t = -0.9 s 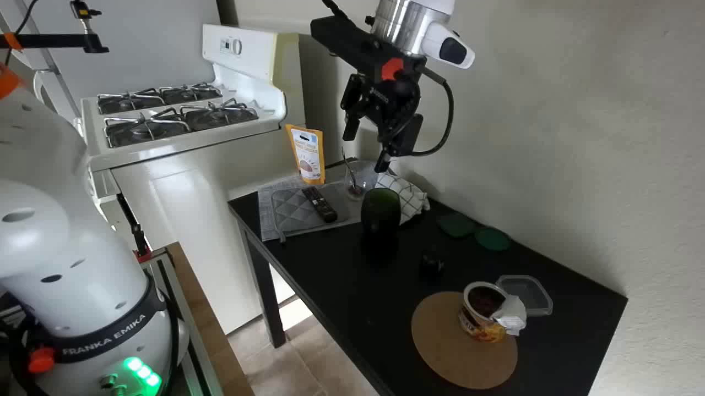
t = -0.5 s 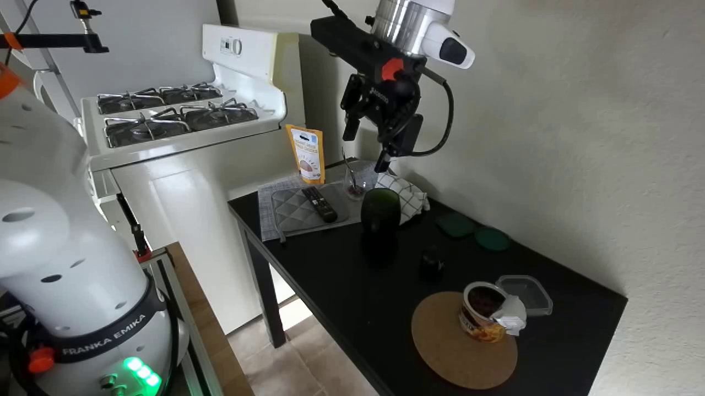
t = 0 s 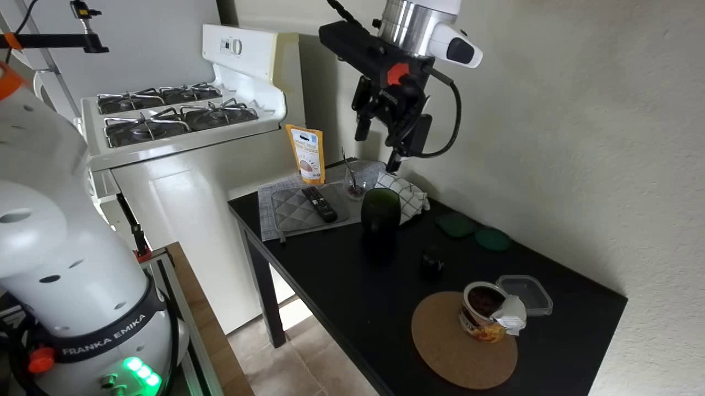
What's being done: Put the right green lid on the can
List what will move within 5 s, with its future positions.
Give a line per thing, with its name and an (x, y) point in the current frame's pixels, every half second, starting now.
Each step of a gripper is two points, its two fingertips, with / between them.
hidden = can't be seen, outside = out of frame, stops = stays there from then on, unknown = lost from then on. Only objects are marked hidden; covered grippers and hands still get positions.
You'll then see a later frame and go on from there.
gripper: (392, 172)/(362, 144) (446, 200)/(420, 171) (450, 203)/(423, 175) (477, 207)/(445, 184) (492, 236)/(460, 216) (504, 237)/(473, 216) (509, 261)/(481, 239) (502, 250)/(478, 229) (507, 259)/(488, 239) (507, 257)/(496, 246) (505, 254)/(505, 254)

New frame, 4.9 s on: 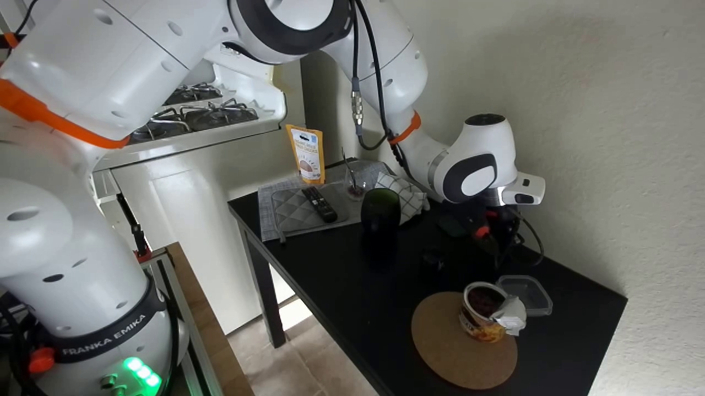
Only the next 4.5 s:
round green lid: (489, 240) (487, 236) (484, 232) (481, 238) (477, 261) (476, 279) (480, 287) (482, 290) stops
gripper: (505, 253)/(505, 253) (506, 256)/(505, 255) (505, 234)/(504, 234) (509, 252)/(509, 252) (505, 300)/(505, 299) (488, 297)/(488, 296) (491, 305)/(491, 304) (502, 313)/(502, 312) (500, 320)/(500, 320) (506, 321)/(499, 306)

